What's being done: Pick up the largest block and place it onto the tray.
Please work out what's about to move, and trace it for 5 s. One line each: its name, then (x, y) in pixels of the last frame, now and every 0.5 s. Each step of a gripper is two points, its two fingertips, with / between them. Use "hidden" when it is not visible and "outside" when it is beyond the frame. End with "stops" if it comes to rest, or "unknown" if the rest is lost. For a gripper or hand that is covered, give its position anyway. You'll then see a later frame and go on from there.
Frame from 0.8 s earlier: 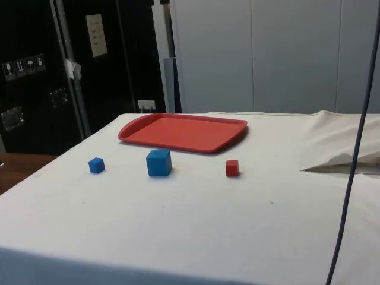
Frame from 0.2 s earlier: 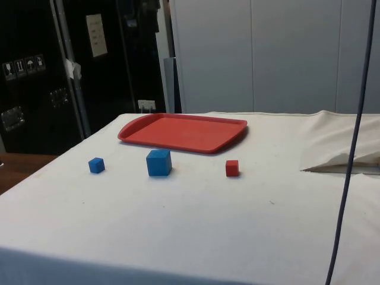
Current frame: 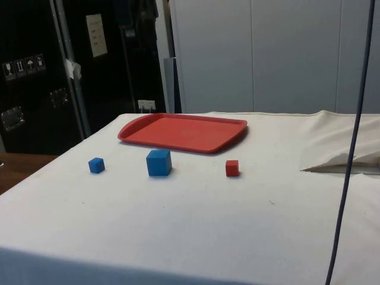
large blue cube: (159, 163) (159, 163) (159, 163) (159, 163) (159, 163) (159, 163) (159, 163) (159, 163) (158, 164) (154, 157) (149, 140)
black robot gripper: (132, 51)/(150, 45) (130, 75)/(148, 66) (134, 99)/(150, 88) (138, 123)/(153, 109) (140, 141)/(155, 126) (147, 151)/(161, 136) (151, 161)/(163, 145) (153, 169)/(164, 153) (154, 172)/(161, 158) (151, 165)/(158, 152) (145, 147)/(153, 134)

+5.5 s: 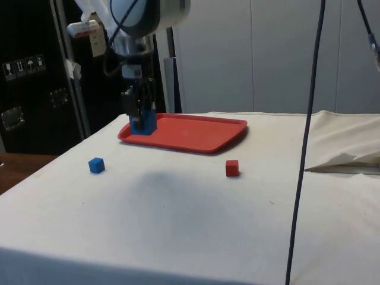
large blue cube: (143, 122) (148, 112) (155, 104) (162, 97) (167, 99) (170, 101) (173, 104) (178, 110) (180, 121) (183, 125) (183, 126)
black robot gripper: (139, 128)/(148, 116) (144, 118)/(153, 107) (151, 110)/(159, 100) (159, 103)/(166, 94) (164, 104)/(171, 95) (167, 106)/(173, 98) (170, 109)/(177, 101) (175, 115)/(181, 106) (177, 126)/(184, 116) (178, 130)/(187, 117) (175, 123)/(187, 112)

